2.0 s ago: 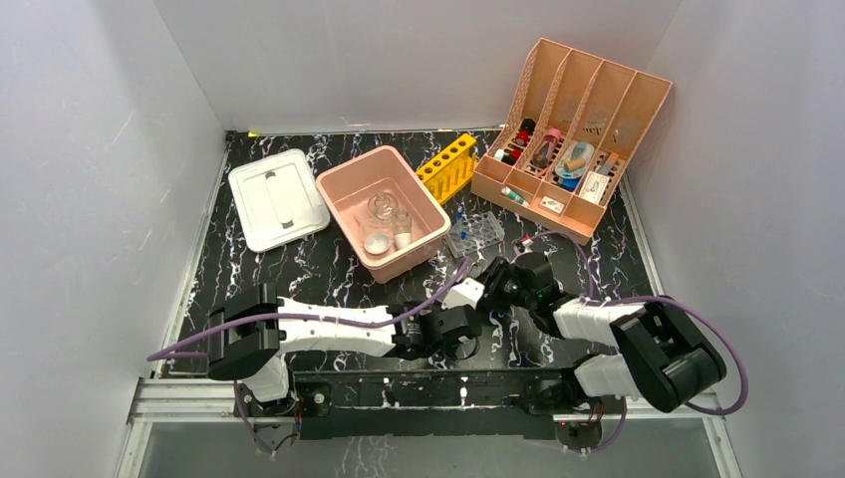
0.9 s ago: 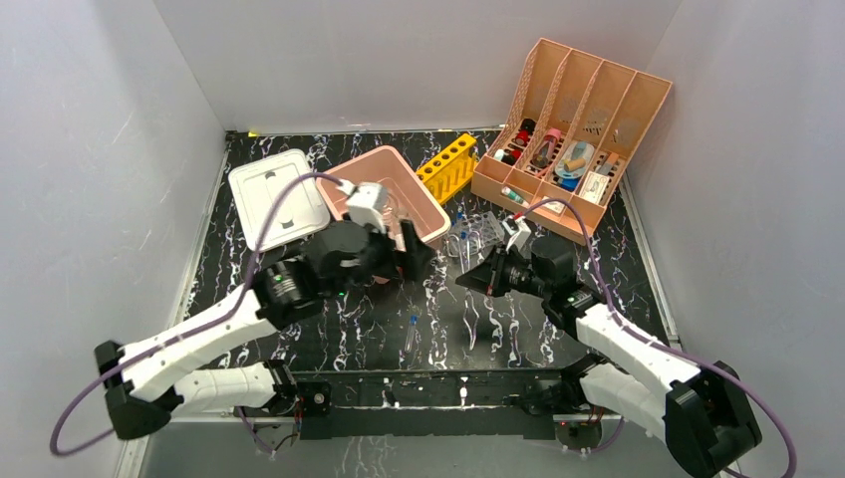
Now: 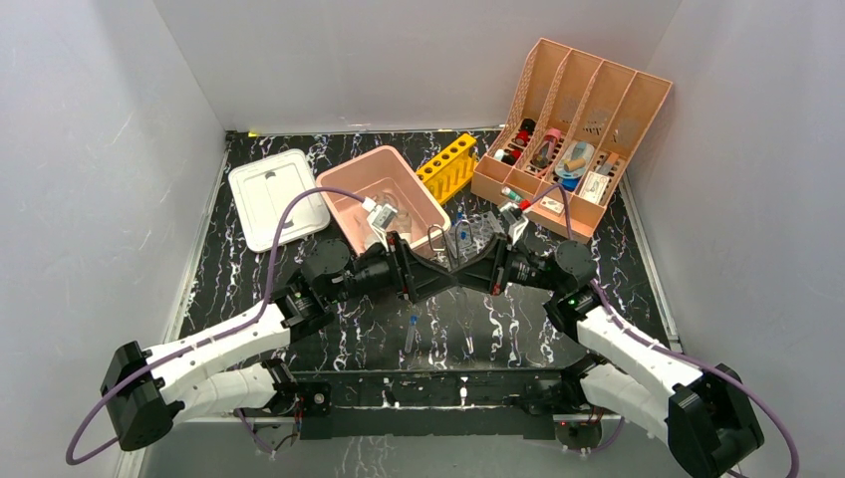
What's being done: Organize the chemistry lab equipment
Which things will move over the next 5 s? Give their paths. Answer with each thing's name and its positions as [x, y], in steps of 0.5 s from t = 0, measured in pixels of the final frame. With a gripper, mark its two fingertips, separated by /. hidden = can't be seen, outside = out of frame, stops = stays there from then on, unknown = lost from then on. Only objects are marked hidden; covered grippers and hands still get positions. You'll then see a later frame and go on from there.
metal crucible tongs: [454, 285] [451, 285] [449, 286] [446, 288] [443, 287] [417, 240] [380, 188] [374, 206] [367, 215] [369, 213] [369, 222]
robot's left gripper: [449, 270]/[458, 278] [452, 262]/[458, 269] [450, 262]/[462, 276] [451, 259]/[456, 265] [451, 259]/[453, 261] [413, 214]/[415, 214] [365, 155]/[367, 154] [360, 175]/[362, 174] [361, 202]/[364, 201] [365, 200]/[367, 199] [361, 217]/[367, 214]

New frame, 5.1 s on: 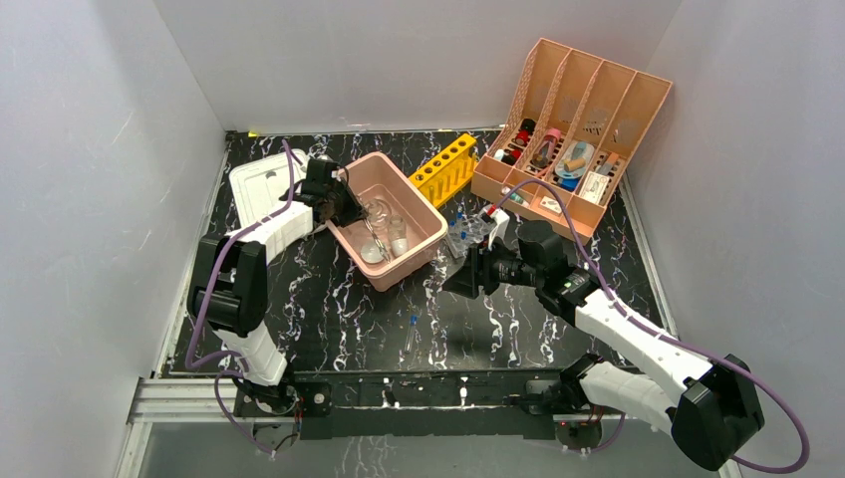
metal crucible tongs: [368, 223] [368, 226] [364, 233] [358, 243] [359, 242] [359, 242] [357, 240] [351, 237] [343, 231] stops
pink plastic bin: [383, 221] [381, 222] [375, 225] [369, 227] [367, 227] [367, 227] [363, 225] [353, 221] [343, 214] stops
round glass flask: [376, 213] [374, 214] [368, 219] [362, 221] [360, 219] [360, 219] [358, 218] [353, 214] [345, 207] stops
small glass beaker: [397, 230] [395, 230] [388, 232] [385, 234] [384, 234] [384, 234] [382, 232] [376, 229] [368, 222] stops
white evaporating dish: [371, 252] [370, 253] [367, 256] [367, 259] [366, 263] [366, 263] [363, 260] [356, 255] [347, 248] stops
small white crucible: [399, 246] [399, 246] [401, 247] [407, 246] [407, 246] [407, 246] [407, 246] hidden hidden [379, 228] [379, 228]
robot's left gripper: [362, 217]/[366, 214] [357, 221]/[371, 212] [344, 230]/[367, 213] [342, 223]/[365, 205] [361, 188]/[382, 175] [326, 166]/[362, 159] [310, 221]/[347, 212] [298, 222]/[337, 212] [298, 229]/[336, 217] [298, 239]/[333, 224] [291, 243]/[326, 228]
robot's right gripper: [442, 284]/[453, 277] [443, 285]/[453, 278] [443, 286]/[453, 280] [443, 286]/[453, 280] [441, 278]/[453, 272] [439, 269]/[456, 261] [434, 280]/[434, 280] [401, 260]/[401, 260] [394, 251]/[402, 248] [402, 307]/[438, 302] [406, 321]/[436, 325]

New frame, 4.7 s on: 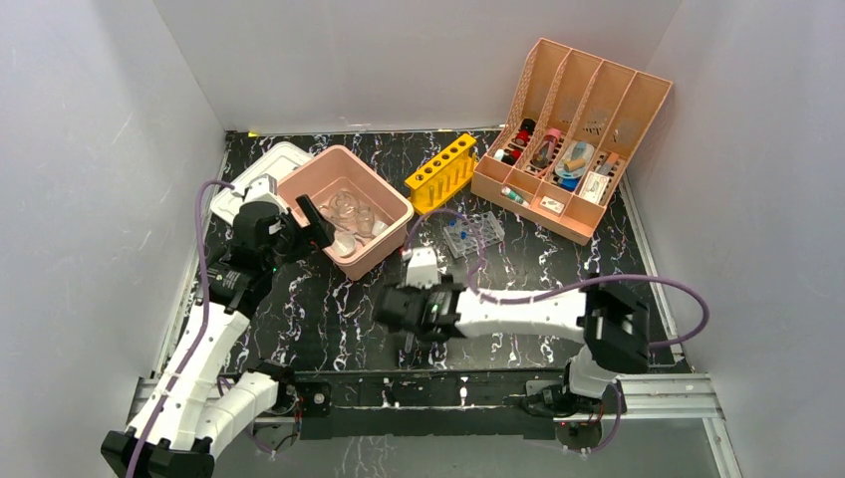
blue-capped test tube: [411, 334] hidden hidden [414, 336] [416, 334] [416, 334] [421, 301] [424, 267] [409, 252] [392, 248] [382, 246]
robot's left gripper: [297, 240]/[332, 225] [290, 243]/[326, 228] [292, 251]/[327, 235] [292, 254]/[327, 238] [292, 257]/[327, 241] [292, 257]/[327, 241] [296, 257]/[330, 242] [340, 253]/[365, 249] [374, 256]/[380, 261] stops
robot's right gripper: [401, 314]/[438, 309] [407, 321]/[435, 325] [404, 325]/[424, 326] [407, 326]/[422, 326] [405, 325]/[420, 324] [413, 325]/[417, 324] [415, 323]/[419, 323] [423, 279]/[427, 279] [413, 249]/[417, 250] [395, 239]/[398, 239] [379, 239]/[381, 239]

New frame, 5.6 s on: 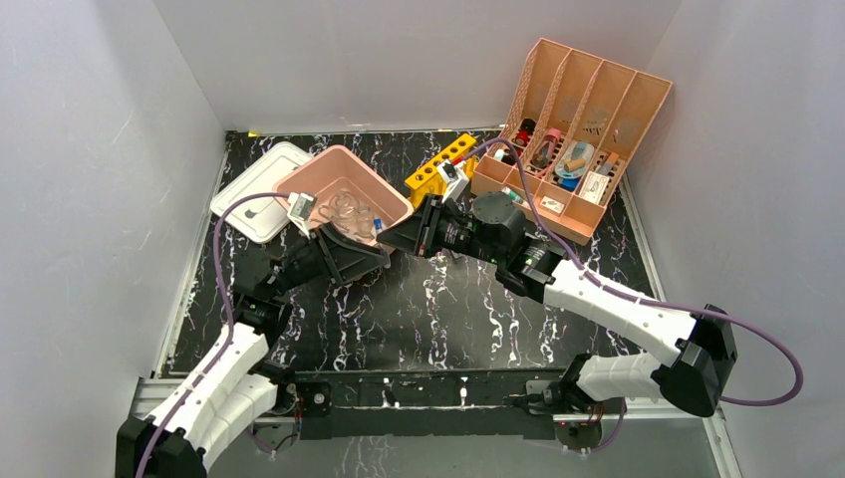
blue-capped test tube: [382, 243] [380, 242] [381, 242] [390, 243] [394, 244] [394, 244] [393, 244] [391, 244] [390, 244] [396, 246] [399, 248]
robot's right gripper: [379, 236]/[381, 235] [378, 235]/[380, 234] [380, 234]/[382, 234] [390, 237]/[392, 237] [395, 239]/[397, 239] [395, 240]/[396, 239] [390, 241]/[392, 240] [389, 241]/[391, 241] [389, 242]/[390, 241] [404, 242]/[404, 242] [408, 245]/[409, 245]

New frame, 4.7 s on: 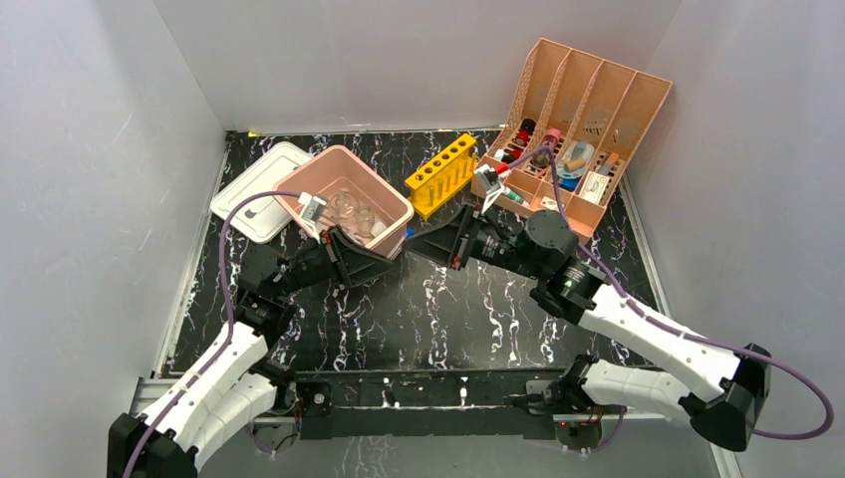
blue-capped test tube: [399, 247] [399, 248] [400, 247] [399, 246] [399, 246] [400, 244] [400, 244] [399, 244] [399, 244] [399, 242] [413, 231]
robot's right gripper: [402, 241]/[403, 241] [410, 245]/[410, 244] [444, 201]/[472, 194] [438, 203]/[441, 202] [436, 219]/[445, 214] [426, 235]/[427, 227] [401, 246]/[404, 240] [398, 241]/[399, 238] [397, 240]/[398, 239] [401, 228]/[402, 226] [428, 212]/[431, 210]

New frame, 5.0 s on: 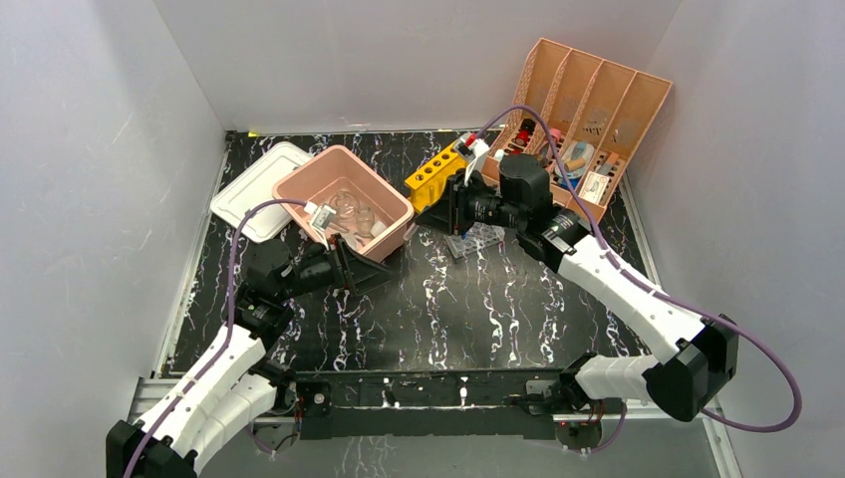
blue-capped test tube: [413, 231] [452, 214] [491, 214] [490, 222] [485, 228] hidden hidden hidden hidden hidden [471, 238]
robot's right gripper: [416, 217]/[419, 216] [452, 203]/[455, 202] [482, 205]/[486, 204] [482, 208]/[486, 208] [481, 217]/[485, 216] [480, 226]/[484, 225] [478, 226]/[482, 225] [476, 228]/[480, 227] [473, 235]/[476, 234] [467, 237]/[482, 232] [466, 226]/[484, 220]

